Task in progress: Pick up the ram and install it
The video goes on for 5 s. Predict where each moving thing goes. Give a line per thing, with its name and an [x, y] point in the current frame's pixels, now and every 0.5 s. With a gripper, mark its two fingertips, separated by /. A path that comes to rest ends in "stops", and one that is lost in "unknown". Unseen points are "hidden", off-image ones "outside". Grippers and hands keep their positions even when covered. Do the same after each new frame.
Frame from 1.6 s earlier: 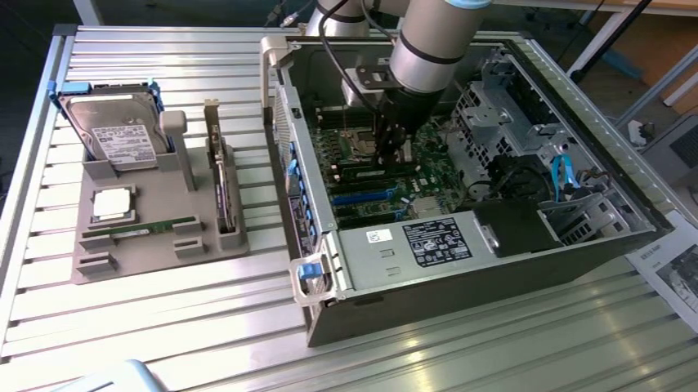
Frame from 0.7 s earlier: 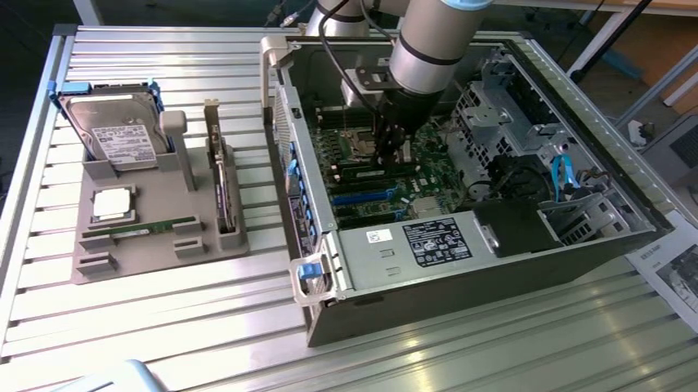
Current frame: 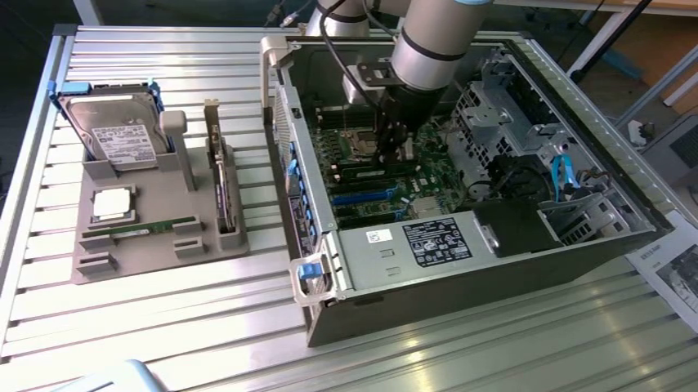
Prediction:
black robot gripper: [382, 167]/[381, 163] [383, 163]/[382, 160] [384, 161]/[383, 158] [379, 161]/[378, 158] [372, 161]/[371, 158] [363, 161]/[362, 158] [356, 162]/[355, 159] [352, 164]/[351, 161] stops

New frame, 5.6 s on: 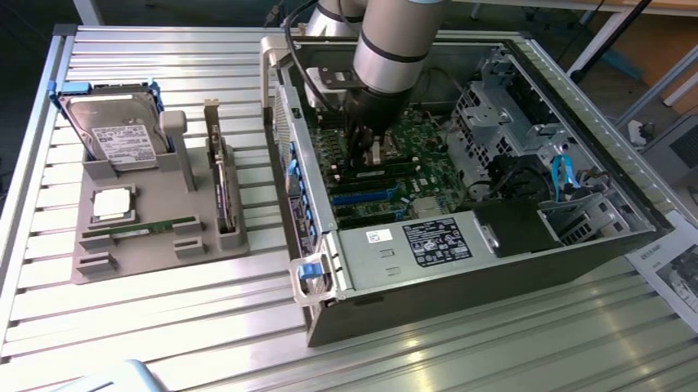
black robot gripper: [351, 168]/[350, 164] [351, 169]/[350, 166] [351, 170]/[350, 166] [351, 170]/[350, 167] [351, 171]/[350, 167] [352, 168]/[351, 165] [353, 164]/[352, 161] [354, 160]/[353, 157] [355, 155]/[354, 152] [360, 153]/[359, 150] [367, 152]/[366, 149]

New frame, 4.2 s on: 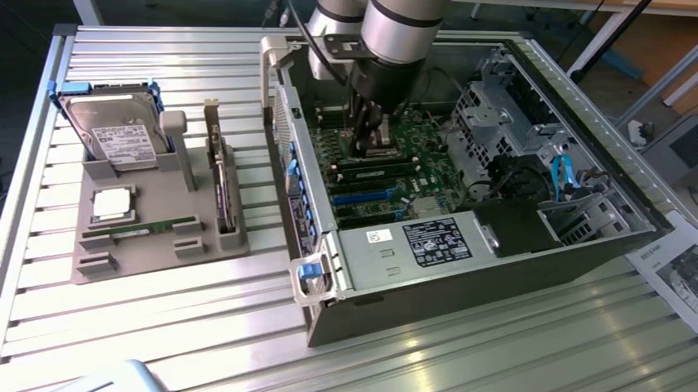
black robot gripper: [356, 154]/[354, 150] [363, 152]/[362, 149] [370, 151]/[369, 148] [378, 150]/[377, 147] [385, 149]/[384, 146] [393, 149]/[392, 145] [400, 147]/[399, 144] [403, 142]/[402, 138] [406, 133]/[405, 130] [410, 124]/[409, 121] [412, 119]/[411, 116]

